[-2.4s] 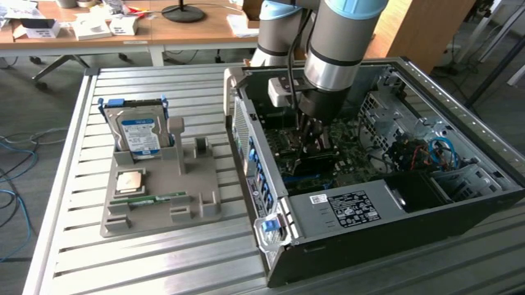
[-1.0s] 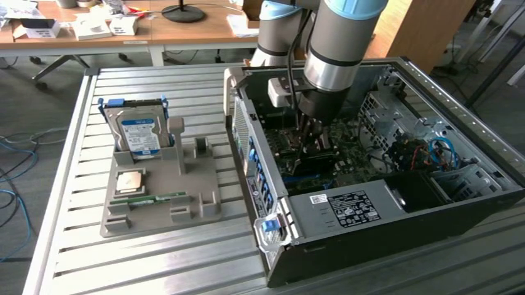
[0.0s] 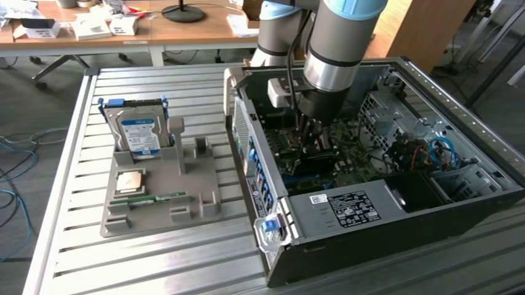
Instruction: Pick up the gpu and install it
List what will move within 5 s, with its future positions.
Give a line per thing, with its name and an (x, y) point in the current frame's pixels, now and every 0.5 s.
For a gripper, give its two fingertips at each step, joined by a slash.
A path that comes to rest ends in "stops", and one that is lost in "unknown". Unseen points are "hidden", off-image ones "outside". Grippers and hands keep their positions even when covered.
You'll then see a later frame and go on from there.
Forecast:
gripper: (302, 155)/(303, 155) (302, 155)/(302, 155) (302, 155)/(302, 156) (302, 155)/(302, 156) (302, 155)/(302, 156) (302, 155)/(303, 155) (303, 152)/(304, 152) (305, 147)/(305, 147) (307, 141)/(307, 141) (309, 135)/(309, 135) (310, 129)/(311, 129)

